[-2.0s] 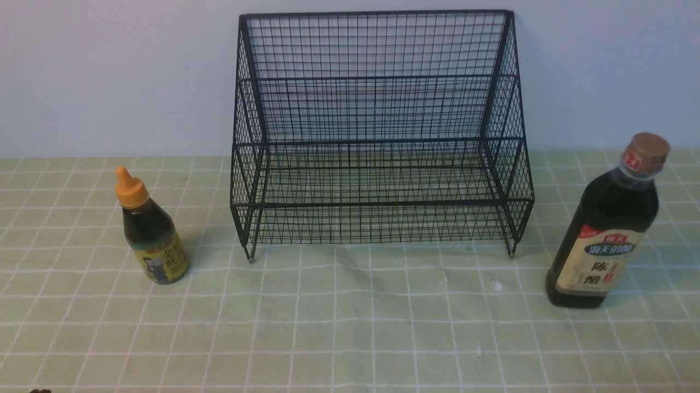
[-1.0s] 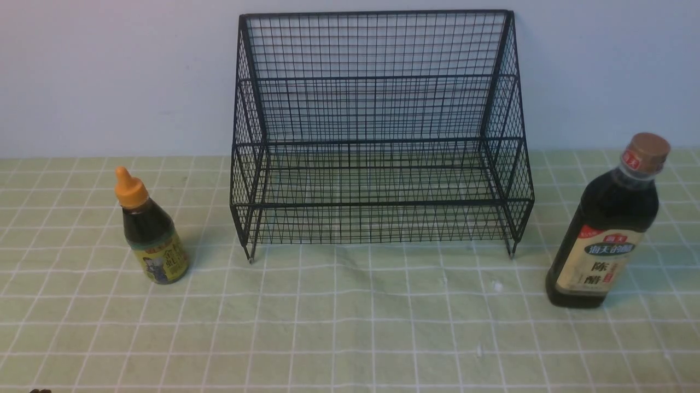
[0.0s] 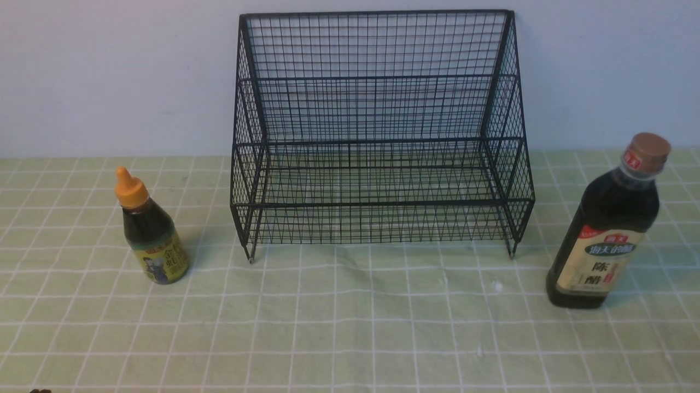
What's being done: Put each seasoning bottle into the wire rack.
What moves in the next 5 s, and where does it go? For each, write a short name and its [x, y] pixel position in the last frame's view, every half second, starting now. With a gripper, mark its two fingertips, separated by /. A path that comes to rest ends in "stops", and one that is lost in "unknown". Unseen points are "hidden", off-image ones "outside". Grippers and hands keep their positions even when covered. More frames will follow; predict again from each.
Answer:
large dark vinegar bottle: [606, 225] [606, 225] [606, 225] [606, 225] [625, 182] [644, 140] [612, 95] [567, 51] [523, 7] [497, 48] [491, 109]
robot's right gripper: outside outside [668, 104]/[688, 106] [605, 160]/[664, 157] [611, 179]/[645, 177] [667, 56]/outside outside outside outside outside [486, 37]/[511, 35]

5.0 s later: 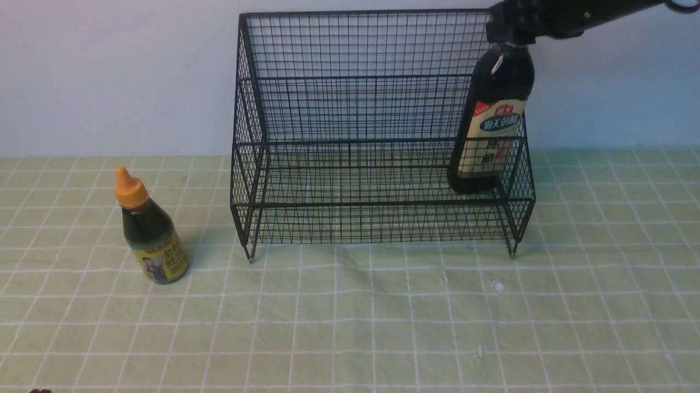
robot's right gripper: [486, 37]/[511, 35] [485, 17]/[520, 14] outside outside outside outside outside outside outside stops

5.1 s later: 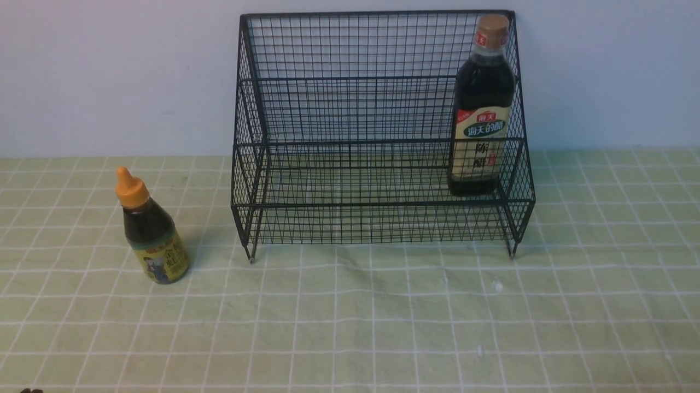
small orange-capped sauce bottle: [151, 230] [151, 230] [151, 230] [151, 230] [151, 230] [151, 230] [151, 230] [136, 196] [222, 120] [258, 139] [280, 181]
robot's left gripper: outside [5, 352]/[5, 352] outside [81, 279]/[81, 279] [79, 242]/[79, 242] [100, 194]/[134, 196] [121, 185]/[162, 189] [110, 144]/[137, 146] [179, 21]/[209, 25] [262, 89]/[286, 93] [269, 136]/[293, 142]

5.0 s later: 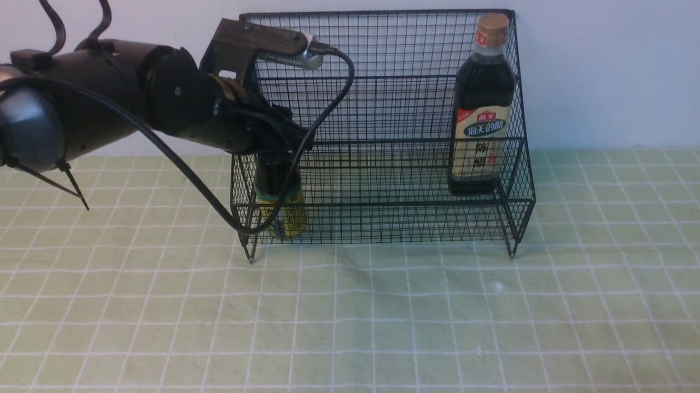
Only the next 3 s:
robot's left gripper: [269, 136]/[293, 142] [224, 86]/[253, 88] outside outside outside outside outside

